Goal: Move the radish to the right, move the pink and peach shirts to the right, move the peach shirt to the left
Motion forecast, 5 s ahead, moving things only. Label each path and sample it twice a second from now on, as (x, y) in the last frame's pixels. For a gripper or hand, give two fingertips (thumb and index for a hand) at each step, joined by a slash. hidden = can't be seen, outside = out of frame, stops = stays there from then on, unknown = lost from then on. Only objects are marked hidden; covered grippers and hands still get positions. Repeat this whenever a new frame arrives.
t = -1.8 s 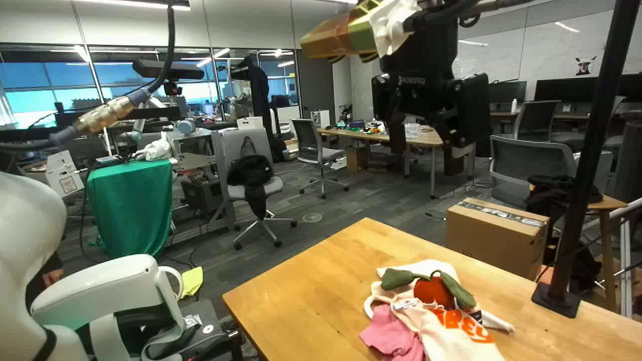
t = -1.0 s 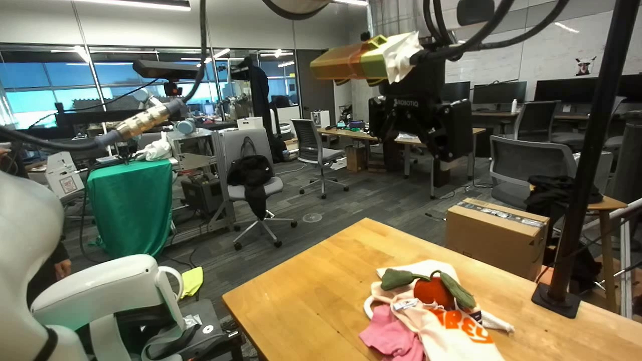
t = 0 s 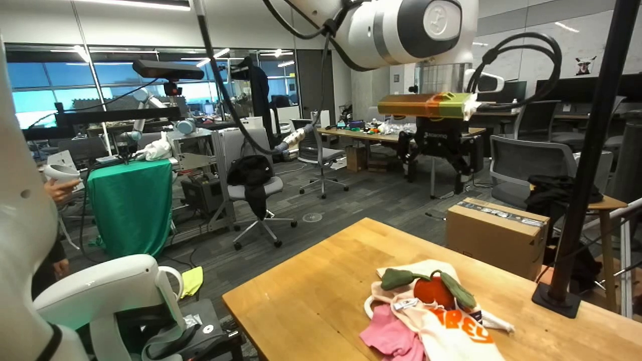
red plush radish with green leaves: (429, 288) (429, 288) (429, 288) (429, 288) (429, 288) (428, 288) (424, 289) (418, 287) (419, 289) (423, 285) (448, 266)
human hand on the left: (54, 182)/(80, 180) (64, 201)/(82, 204) (67, 210)/(84, 213) (69, 217)/(85, 219) (70, 224)/(87, 225) (70, 225)/(88, 226) (70, 220)/(87, 221) outside outside outside outside
gripper: (459, 192)/(414, 182) (486, 233)/(440, 220) (500, 271)/(455, 253) (487, 286)/(446, 264) (478, 296)/(440, 273) (473, 311)/(436, 287) (470, 308)/(433, 285) (462, 305)/(428, 282) (450, 299)/(435, 289) (445, 290)/(442, 288) (473, 265)/(469, 263)

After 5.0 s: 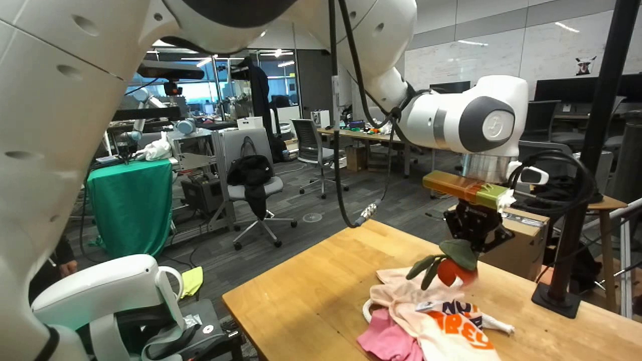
red plush radish with green leaves: (448, 266) (501, 242) (570, 245) (624, 254) hidden hidden hidden hidden hidden hidden hidden
human hand on the left: outside outside (78, 222)/(102, 226) (80, 231)/(106, 233) (78, 244)/(99, 246) outside outside outside outside outside outside
human hand on the right: (77, 265)/(73, 274) (77, 264)/(74, 273) (77, 264)/(74, 273) (74, 267)/(70, 275) outside (69, 270)/(65, 278) (74, 267)/(70, 276) (78, 264)/(74, 273) (82, 262)/(78, 272) (65, 268)/(60, 279) outside
gripper: (473, 265)/(469, 263) (528, 236)/(523, 235) (606, 234)/(599, 232) outside outside outside outside (614, 247)/(547, 224) (550, 252)/(497, 232) (524, 275)/(478, 254) (494, 303)/(448, 276)

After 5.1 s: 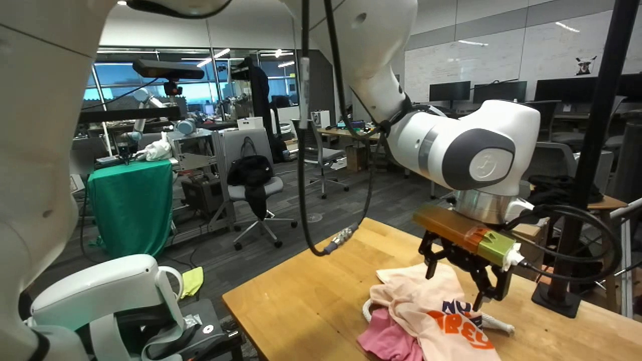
peach shirt with orange lettering: (436, 312) (436, 312) (436, 312) (436, 312) (436, 312) (436, 312) (437, 314) (438, 316) (441, 318) (452, 319) (497, 308)
pink shirt: (393, 338) (393, 338) (393, 338) (393, 338) (393, 338) (393, 338) (393, 338) (393, 338) (398, 337) (412, 333) (448, 317)
gripper: (477, 308)/(433, 279) (406, 326)/(365, 295) (398, 314)/(359, 290) (413, 312)/(374, 291) (435, 318)/(394, 296) (447, 323)/(406, 301) (447, 338)/(406, 314) (443, 339)/(416, 322) (434, 332)/(429, 328) (447, 305)/(441, 302) (481, 256)/(475, 254)

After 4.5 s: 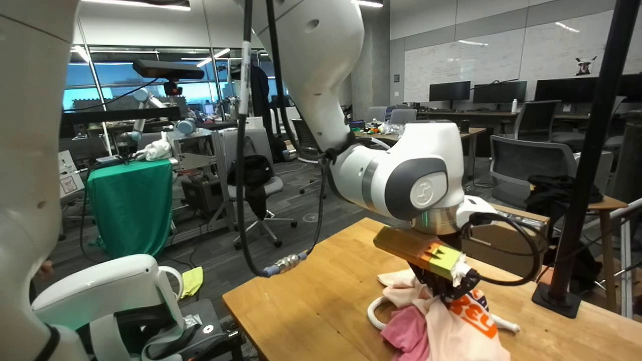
peach shirt with orange lettering: (449, 320) (494, 309) (539, 297) (563, 306) (560, 332) (543, 351) hidden hidden hidden hidden hidden
pink shirt: (409, 334) (446, 318) (482, 303) (500, 314) (490, 343) hidden hidden hidden hidden hidden hidden
gripper: (445, 308)/(439, 305) (479, 259)/(473, 257) (521, 229)/(514, 228) (556, 254)/(547, 252) (556, 302)/(547, 298) (564, 353)/(554, 347) outside outside outside outside/(502, 350) outside/(460, 348)

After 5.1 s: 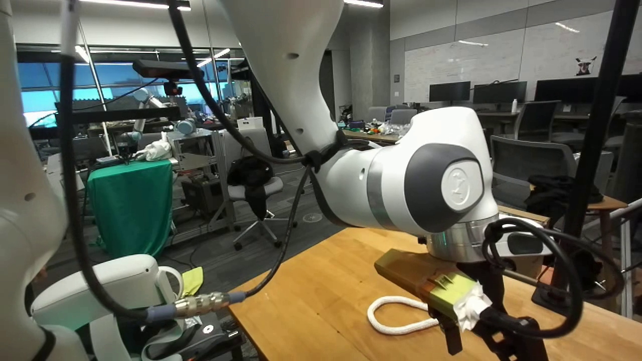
gripper: outside/(458, 352) outside outside outside outside outside outside outside outside outside outside

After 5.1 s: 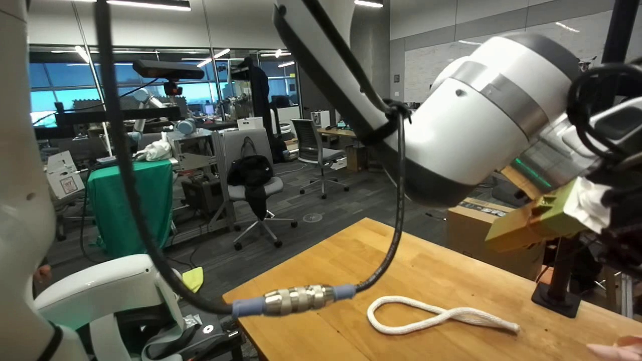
peach shirt with orange lettering: (619, 355) (612, 326) (605, 298) (594, 270) (531, 255) (468, 241) (417, 229) (399, 222) (382, 215) (368, 209) (364, 216)
human hand on the left: outside outside outside outside outside outside (20, 94)/(44, 93) (40, 92)/(64, 92) (61, 90)/(84, 90) (71, 89)/(94, 90) outside
human hand on the right: (51, 269)/(47, 281) (50, 269)/(47, 281) (50, 270)/(46, 282) (49, 271)/(46, 283) (53, 268)/(50, 279) (57, 265)/(53, 276) (60, 262)/(55, 273) (61, 260)/(56, 271) stops
gripper: outside outside outside outside (553, 77)/(551, 78) (466, 99)/(464, 99) (424, 99)/(423, 99) (396, 112)/(395, 113) (383, 117)/(382, 117) (371, 119)/(370, 119) (364, 132)/(363, 132)

